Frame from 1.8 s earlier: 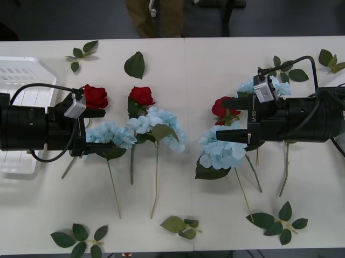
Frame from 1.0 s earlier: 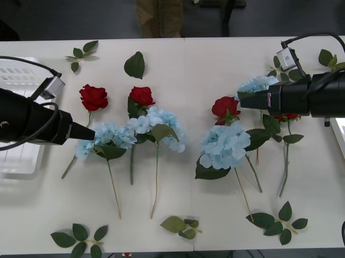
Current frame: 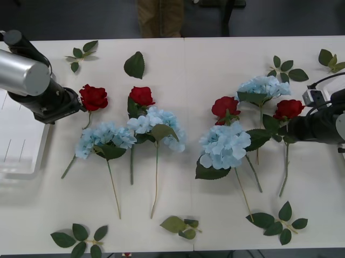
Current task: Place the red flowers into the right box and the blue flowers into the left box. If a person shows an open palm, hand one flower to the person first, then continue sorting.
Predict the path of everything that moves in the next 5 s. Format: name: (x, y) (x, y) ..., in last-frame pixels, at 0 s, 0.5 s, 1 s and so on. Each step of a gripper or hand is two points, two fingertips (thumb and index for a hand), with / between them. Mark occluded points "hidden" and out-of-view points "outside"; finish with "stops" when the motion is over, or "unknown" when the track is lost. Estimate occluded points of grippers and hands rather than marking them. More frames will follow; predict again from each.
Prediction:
red rose: (87, 125) (87, 125) (87, 125) (87, 125) (87, 125) (87, 125) (88, 127) (94, 98) (102, 61) (150, 39) (198, 46)
red rose: (286, 141) (284, 139) (282, 140) (283, 141) (315, 109) (341, 84) hidden hidden hidden hidden hidden
left gripper: (86, 110)/(56, 123) (101, 117)/(71, 127) (99, 118)/(75, 128) (100, 117)/(77, 127) (100, 119)/(78, 127) (99, 121)/(81, 127) (93, 123)/(86, 125) (98, 99)/(95, 99) (106, 69)/(104, 67) (157, 42)/(154, 40) (207, 49)/(205, 47)
right gripper: (279, 132)/(294, 131) (286, 119)/(300, 121) (274, 126)/(292, 130) (280, 131)/(286, 132) outside outside outside outside (333, 105)/(336, 102) (296, 83)/(298, 81) (273, 95)/(275, 92)

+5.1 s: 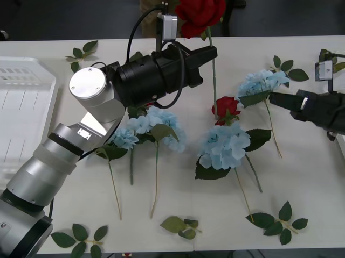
red rose: (207, 48) (207, 48) (207, 48) (205, 52) (218, 49) (277, 58) (321, 66) hidden hidden (343, 99) (343, 98)
left gripper: (217, 53)/(215, 50) (217, 52)/(215, 49) (217, 52)/(215, 49) (218, 52)/(213, 48) (226, 56)/(203, 46) (182, 95)/(164, 77) (125, 127)/(116, 119) (81, 141)/(69, 134) (81, 144)/(44, 152) (97, 178)/(70, 177) (115, 177)/(93, 182)
right gripper: (269, 99)/(271, 96) (233, 106)/(236, 103) (199, 97)/(201, 94) (198, 95)/(199, 92) (211, 95)/(213, 92) (286, 97)/(288, 94) outside outside outside outside (333, 100)/(335, 97)

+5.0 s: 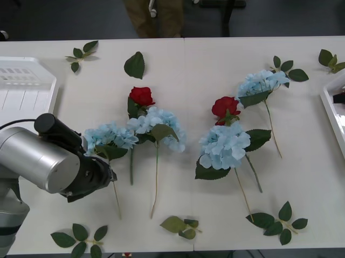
blue hydrangea: (108, 160) (110, 160) (110, 160) (106, 160) (97, 158) (73, 129) (39, 91) (9, 75) (7, 90) (12, 112) (12, 112)
blue hydrangea: (264, 104) (264, 104) (264, 104) (264, 104) (264, 104) (259, 103) (249, 80) (240, 38) (214, 36) (183, 43) (191, 31)
left gripper: (115, 177)/(93, 182) (125, 174)/(102, 181) (120, 174)/(106, 178) (112, 175)/(105, 177) (101, 171)/(97, 172) (72, 142)/(68, 143) (33, 107)/(29, 108) outside outside outside outside
right gripper: (333, 100)/(335, 97) (273, 108)/(279, 104) (268, 114)/(280, 113) (262, 116)/(278, 117) (259, 115)/(273, 117) (258, 115)/(264, 116) (246, 93)/(249, 92) (234, 44)/(237, 41) (209, 45)/(212, 42) (180, 60)/(182, 57) (187, 38)/(189, 36)
hand on the left: outside outside outside outside outside outside outside outside outside (140, 67)/(165, 82) (163, 59)/(160, 77)

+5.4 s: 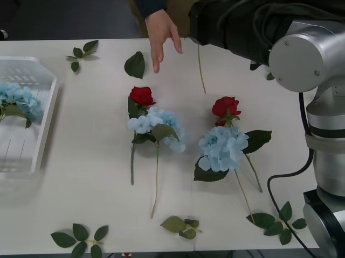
red rose: (236, 138) (236, 138) (236, 138) (236, 138) (236, 138) (236, 138) (236, 138) (236, 138) (241, 135) (279, 111) (330, 80)
blue hydrangea: (197, 21) (192, 15) (187, 8) hidden hidden hidden hidden hidden hidden hidden hidden
left gripper: outside outside outside outside outside (44, 109)/(26, 110) (115, 129)/(95, 128) (129, 130)/(111, 133) (136, 130)/(119, 134) (138, 130)/(121, 134) (140, 130)/(123, 134)
right gripper: (192, 21)/(195, 19) (192, 11)/(196, 10) (192, 0)/(197, 0) (199, 37)/(203, 36) (205, 75)/(209, 72) (258, 119)/(262, 116) (245, 124)/(254, 123) (236, 131)/(246, 132) (236, 132)/(243, 133) (274, 113)/(278, 112) (327, 86)/(330, 85)
hand on the left: (181, 53)/(156, 72) (185, 35)/(175, 51) (190, 18)/(195, 31) outside outside outside outside outside outside outside outside

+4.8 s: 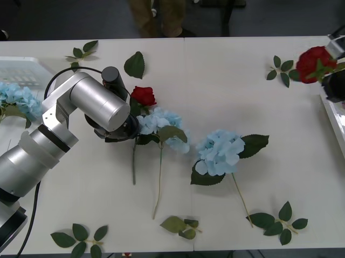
red rose: (139, 127) (139, 127) (138, 127) (134, 126) (129, 125) (129, 118) (146, 78) (169, 47) (194, 42) (208, 40) (206, 52)
red rose: (330, 80) hidden hidden (342, 98) (341, 103) hidden hidden (341, 103) stops
left gripper: (139, 130)/(122, 134) (141, 130)/(124, 134) (142, 130)/(126, 134) (135, 129)/(126, 132) (131, 129)/(127, 130) (130, 123)/(125, 124) (147, 89)/(143, 88) (170, 64)/(167, 62) (196, 63)/(193, 60) (211, 63)/(208, 60) (209, 74)/(207, 71)
right gripper: (327, 86)/(330, 85) outside outside outside outside (284, 123)/(291, 119) (273, 153)/(284, 143) (261, 164)/(273, 151) (254, 136)/(259, 126) (242, 116)/(243, 107) (244, 121)/(246, 111)
hand on the right: outside outside outside outside outside outside outside outside outside (227, 67)/(209, 90) (220, 75)/(201, 97)

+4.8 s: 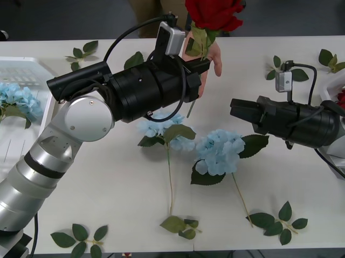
red rose: (207, 43) (205, 67) (203, 78) stops
blue hydrangea: (227, 167) (227, 167) (227, 167) (227, 167) (227, 167) (228, 162) (291, 115) (288, 78) (265, 47) (243, 16) hidden
green leaf sprig: (278, 223) (278, 223) (278, 223) (278, 223) (278, 223) (283, 222) stops
left gripper: (210, 64)/(207, 62) (209, 88)/(206, 85) (206, 96)/(205, 94) stops
right gripper: (230, 111)/(232, 102) (265, 135)/(267, 124) (268, 172)/(275, 156) (234, 186)/(244, 173) (225, 178)/(234, 169) (227, 166)/(231, 163) (291, 122)/(292, 120) (290, 87)/(292, 84) (270, 57)/(272, 53) (250, 26)/(252, 23) (247, 7)/(252, 4)
hand on the right: (218, 75)/(199, 97) (224, 75)/(204, 96) (224, 77)/(204, 97) (224, 77)/(205, 97) (223, 78)/(204, 97) (224, 78)/(205, 97) (225, 77)/(207, 97) (233, 64)/(219, 88) (242, 48)/(232, 76) (251, 32)/(245, 65) (229, 12)/(217, 35)

